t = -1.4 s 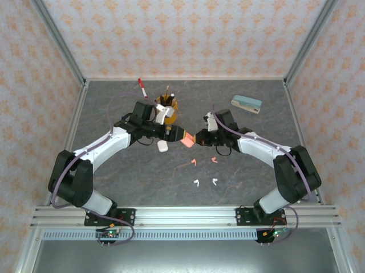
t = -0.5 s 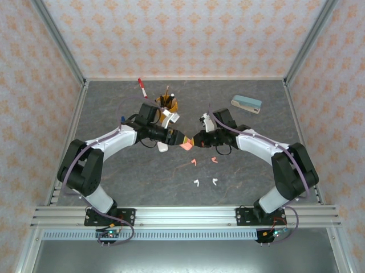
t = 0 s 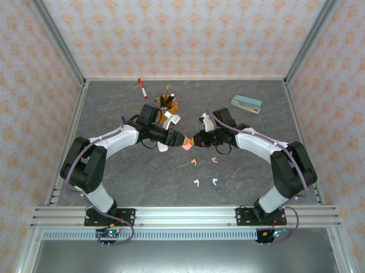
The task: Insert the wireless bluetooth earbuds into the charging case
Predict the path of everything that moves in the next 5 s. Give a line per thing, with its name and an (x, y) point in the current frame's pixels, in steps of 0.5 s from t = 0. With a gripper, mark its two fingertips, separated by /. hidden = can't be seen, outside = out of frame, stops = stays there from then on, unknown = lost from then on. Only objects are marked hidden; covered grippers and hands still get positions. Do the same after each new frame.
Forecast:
pink charging case: (187, 144) (187, 144) (188, 144) (186, 144) (180, 141) (177, 140) (169, 136) (161, 129) (159, 131) stops
robot's left gripper: (183, 142)/(187, 143) (184, 144)/(187, 145) (186, 146)/(188, 147) (186, 147)/(188, 147) (179, 144)/(182, 144) (176, 142)/(179, 144) (169, 137)/(172, 139) (160, 130)/(164, 132) (159, 133)/(162, 135) stops
robot's right gripper: (193, 143)/(193, 143) (193, 143)/(193, 143) (193, 143)/(193, 143) (202, 132)/(210, 134) (218, 138)/(229, 143) (215, 151)/(228, 155) (199, 159)/(213, 158) (192, 159)/(204, 156) (190, 162)/(200, 158) stops

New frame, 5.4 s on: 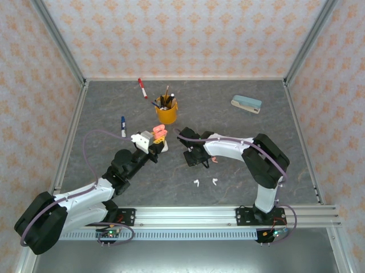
pink charging case: (160, 133) (161, 133) (161, 133) (163, 134) (168, 133) (175, 128) (172, 127) (166, 127) (163, 127) stops
robot's left gripper: (160, 134)/(163, 136) (160, 135)/(164, 137) (161, 135)/(164, 137) (162, 136)/(165, 138) (167, 137)/(170, 140) (176, 128)/(179, 131) (174, 128)/(177, 131) (164, 129)/(167, 132) stops
robot's right gripper: (192, 161)/(198, 159) (192, 161)/(197, 159) (193, 160)/(197, 158) (194, 151)/(198, 149) (191, 125)/(196, 123) (190, 114)/(195, 113) (190, 120)/(195, 118) (196, 147)/(200, 146) (197, 158)/(201, 157) (196, 157)/(204, 155) (190, 143)/(204, 141)

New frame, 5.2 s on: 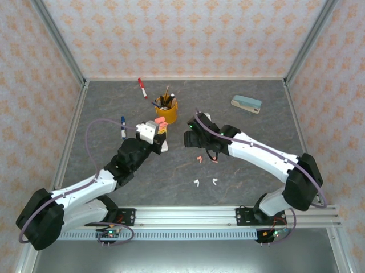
pink charging case: (161, 123) (169, 130) (176, 125) (180, 119) (181, 119) (180, 120) (180, 121) stops
robot's left gripper: (161, 126)/(164, 128) (169, 132)/(172, 134) (175, 128)/(178, 130) (180, 120)/(183, 123) (181, 121)/(183, 125) (180, 123)/(182, 126) stops
robot's right gripper: (189, 138)/(205, 138) (195, 126)/(210, 131) (183, 115)/(193, 121) (197, 111)/(207, 116) (214, 129)/(226, 135) (215, 151)/(227, 153) (212, 159)/(223, 159) (210, 158)/(221, 158) (205, 164)/(217, 164) (208, 158)/(220, 157) (211, 159)/(222, 158)

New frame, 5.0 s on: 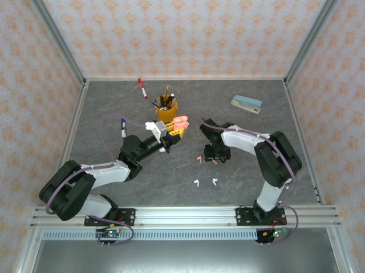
pink charging case: (181, 123) (181, 123) (181, 123) (181, 122) (182, 122) (183, 120) (188, 112) (188, 105) (188, 100) stops
pink earbud: (214, 161) (214, 161) (214, 161) (213, 159) (213, 148) hidden hidden hidden hidden hidden hidden
robot's left gripper: (180, 125)/(183, 128) (181, 125)/(183, 128) (181, 125)/(183, 128) (181, 125)/(184, 128) (182, 125)/(184, 128) (183, 123)/(185, 126) (188, 114)/(190, 117) (189, 105)/(192, 108) (188, 101)/(192, 104) stops
robot's right gripper: (211, 159)/(222, 158) (211, 159)/(220, 158) (213, 158)/(218, 158) (211, 157)/(216, 156) (211, 143)/(216, 143) (208, 110)/(213, 111) (202, 92)/(207, 93) (198, 88)/(201, 89) (189, 91)/(193, 93) (187, 93)/(191, 94) (187, 93)/(190, 95)

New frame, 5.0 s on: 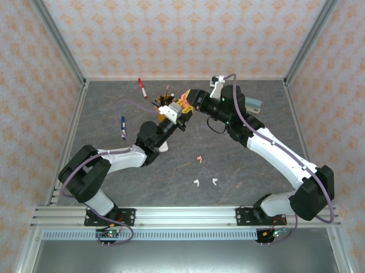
pink charging case: (187, 100) (187, 101) (188, 101) (188, 101) (189, 102) (186, 102) (170, 109) (162, 110) stops
pink earbud: hidden hidden hidden hidden hidden (190, 102) (174, 110) (166, 111) stops
robot's left gripper: (188, 101)/(192, 103) (188, 101)/(192, 104) (189, 102)/(192, 105) (189, 103)/(193, 105) (189, 104)/(193, 106) (186, 104)/(189, 107) (170, 112)/(174, 115) (162, 113)/(165, 116) stops
robot's right gripper: (187, 93)/(190, 95) (186, 95)/(190, 96) (188, 98)/(191, 99) (187, 98)/(191, 100) (186, 99)/(194, 102) (196, 107)/(206, 111) (203, 138)/(216, 141) (197, 152)/(208, 151) (195, 155)/(206, 153) (195, 158)/(205, 156) (196, 158)/(204, 156)

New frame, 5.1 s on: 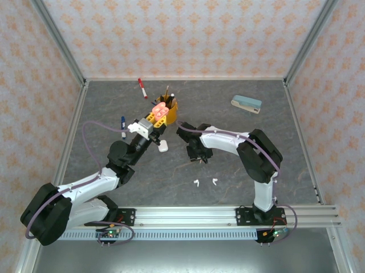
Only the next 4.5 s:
pink charging case: (160, 110) (161, 110) (161, 111) (161, 111) (162, 111) (165, 112) (173, 111) (180, 107) (181, 104) (181, 104)
pink earbud: (164, 111) (165, 111) (165, 111) (165, 111) (166, 112) (169, 112) (177, 112) (184, 108) (185, 106) hidden
robot's left gripper: (160, 113)/(164, 115) (161, 113)/(165, 116) (161, 113)/(165, 116) (161, 113)/(165, 116) (161, 113)/(165, 116) (164, 115)/(168, 117) (172, 114)/(176, 117) (181, 109)/(184, 112) (182, 106)/(185, 110) (182, 106)/(186, 109)
robot's right gripper: (196, 158)/(204, 156) (197, 158)/(203, 156) (197, 158)/(202, 157) (197, 158)/(202, 157) (199, 154)/(204, 153) (205, 132)/(210, 132) (205, 98)/(211, 98) (194, 93)/(200, 92) (188, 95)/(193, 94) (185, 96)/(190, 95)

